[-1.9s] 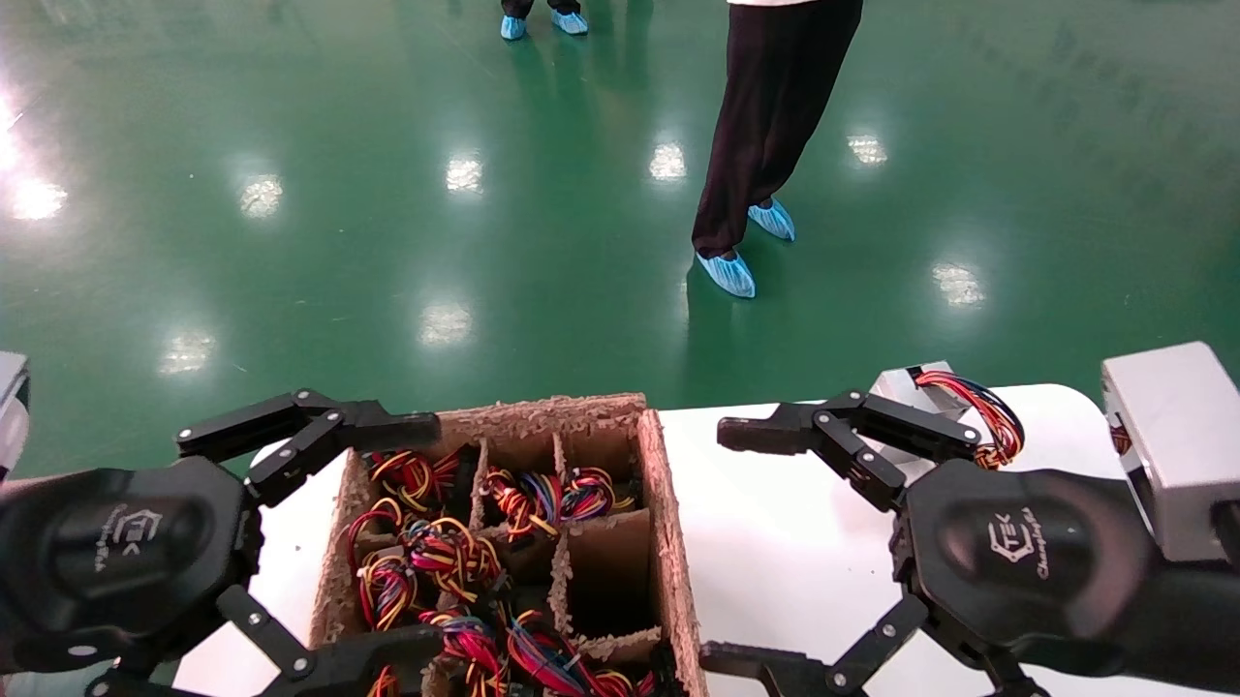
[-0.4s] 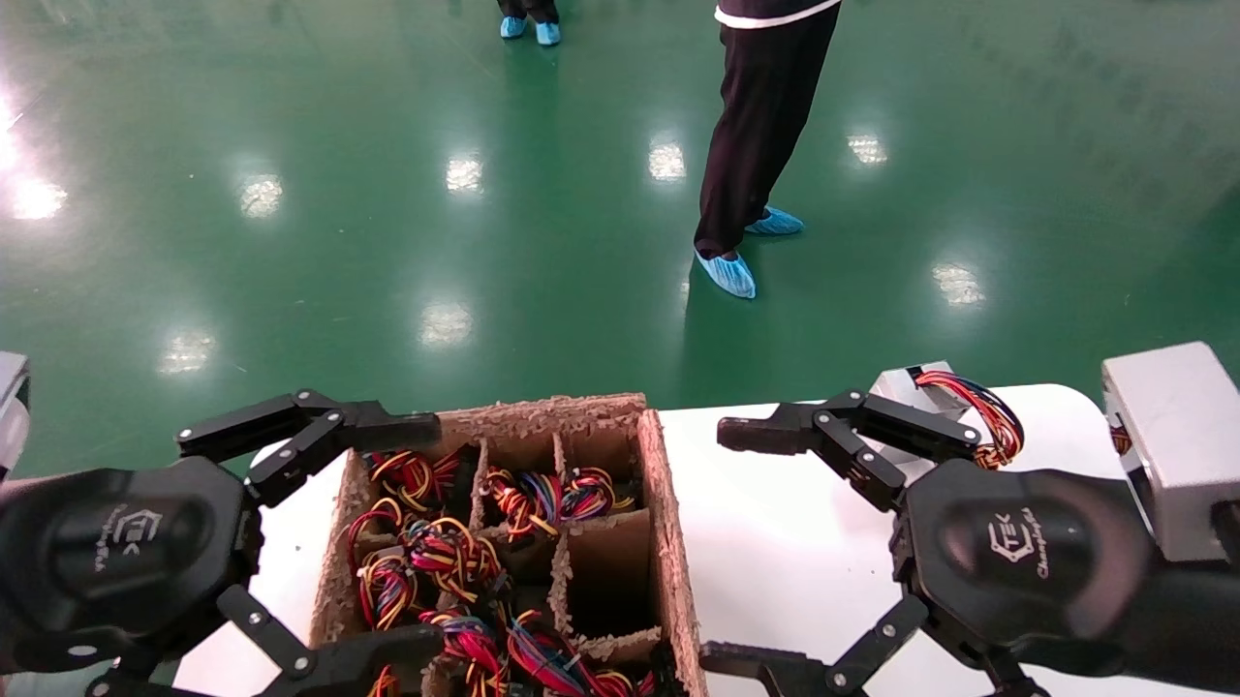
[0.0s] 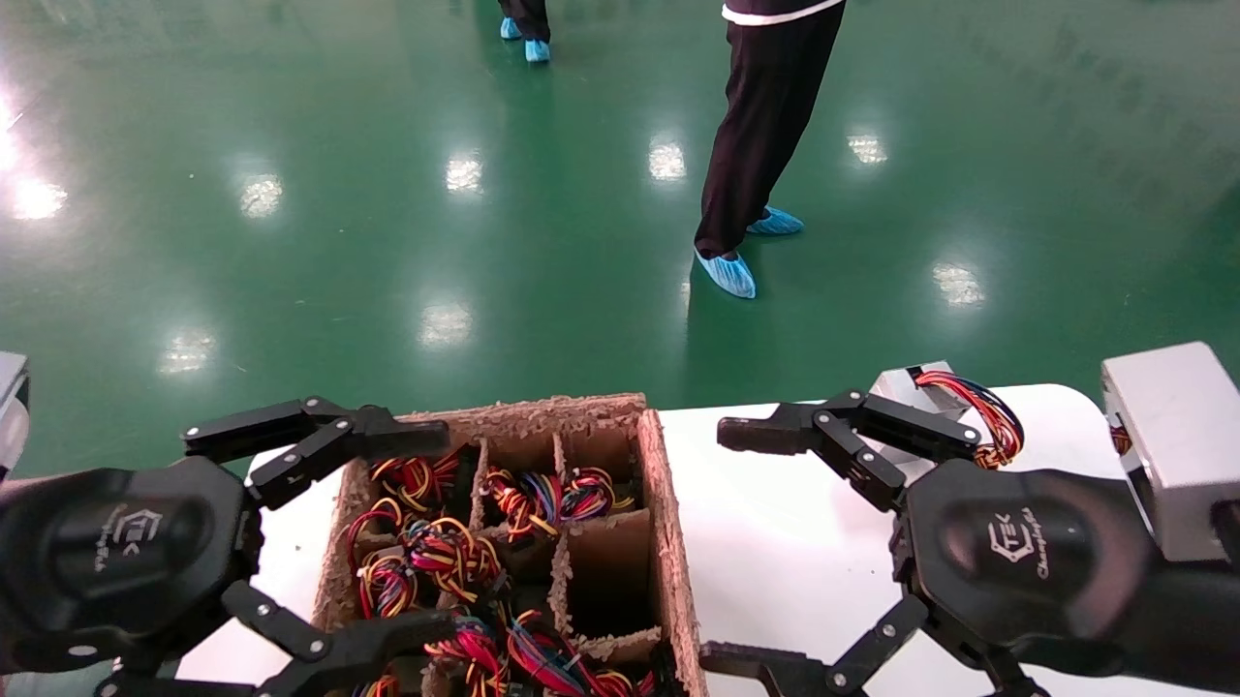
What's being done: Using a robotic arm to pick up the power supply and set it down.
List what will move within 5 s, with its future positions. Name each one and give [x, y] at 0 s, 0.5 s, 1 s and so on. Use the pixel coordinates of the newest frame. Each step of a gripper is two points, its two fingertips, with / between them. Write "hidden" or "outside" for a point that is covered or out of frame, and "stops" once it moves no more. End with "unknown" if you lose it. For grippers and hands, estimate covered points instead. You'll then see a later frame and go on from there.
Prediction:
robot's left gripper: [444, 631]/[442, 440] [464, 592]/[460, 464] [476, 543]/[474, 502] [477, 527]/[476, 516] stops
robot's right gripper: [741, 654]/[746, 474] [706, 601]/[726, 458] [615, 554]/[649, 444] [580, 541]/[616, 445] [587, 534]/[619, 452] [586, 519]/[607, 468] [579, 501]/[587, 483] [581, 496]/[586, 483] [572, 493]/[582, 469] [563, 500]/[582, 457] [569, 489]/[582, 460]

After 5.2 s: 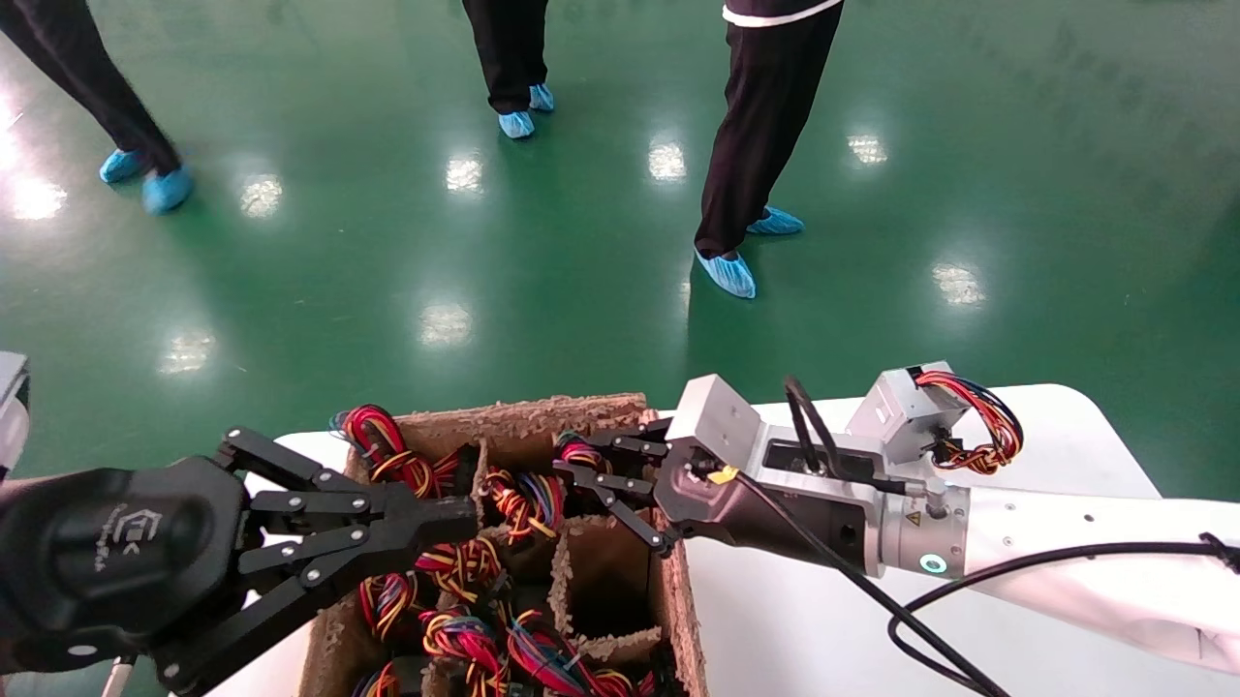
grey power supply with colored cables: [603, 500] [603, 492] [610, 457] [650, 336] [835, 197] [1038, 251] [1063, 299] [1013, 360] [1002, 387] [994, 412] [994, 412]
robot's right gripper: [572, 483]/[582, 463] [580, 446]/[587, 432] [609, 328]/[618, 316] [706, 111]/[716, 103] outside [1128, 58]/[1142, 57] [1132, 152]/[1146, 151] [1096, 226]/[1108, 226] [1069, 269]/[1081, 269] [1044, 297]/[1055, 297] [1023, 309]/[1034, 308]

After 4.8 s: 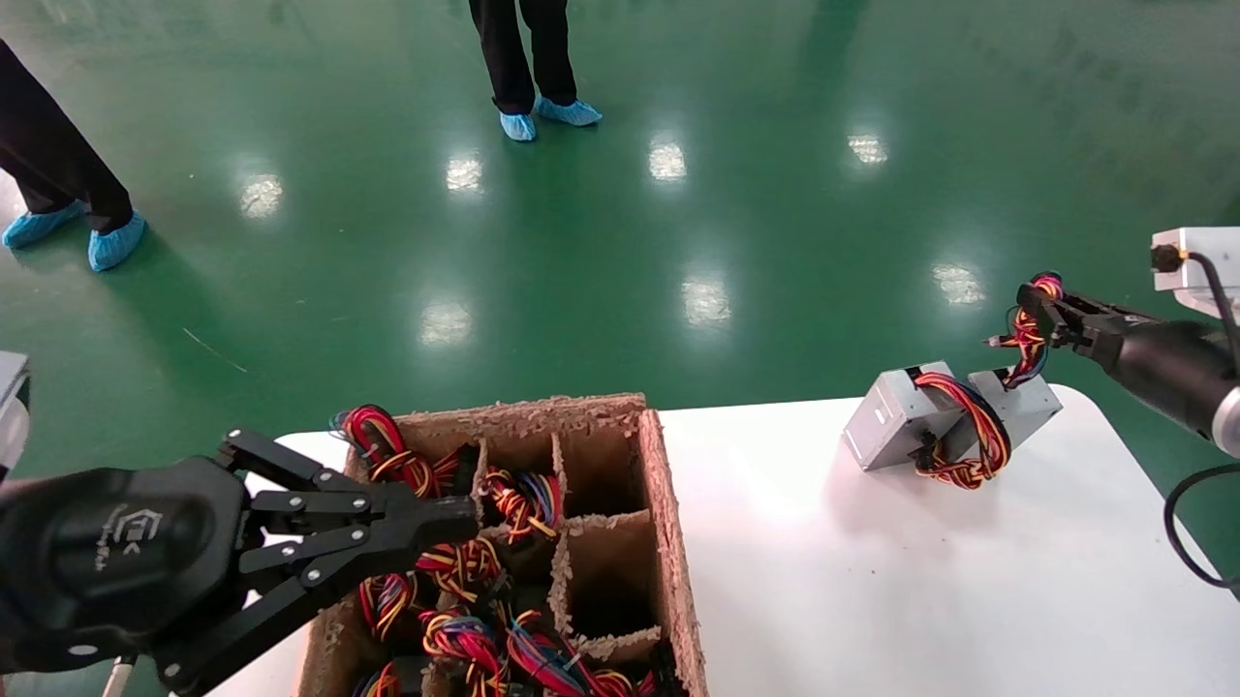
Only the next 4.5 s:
robot's left gripper: [477, 527]/[476, 517] [477, 527]/[476, 517] [477, 527]/[476, 517] [477, 527]/[476, 517] [477, 527]/[476, 517] [477, 527]/[476, 517] [477, 527]/[476, 517] [477, 527]/[476, 517] [476, 541]/[475, 504] [467, 582]/[464, 471]
robot's right gripper: [1030, 303]/[1041, 303] [1016, 316]/[1028, 315] [1001, 327]/[1028, 325] [994, 329]/[1049, 325] [1020, 324]/[1094, 319] [1022, 299]/[1101, 293] [956, 312]/[1026, 299] [859, 355]/[917, 325] [782, 419]/[826, 358] [739, 553]/[760, 424]

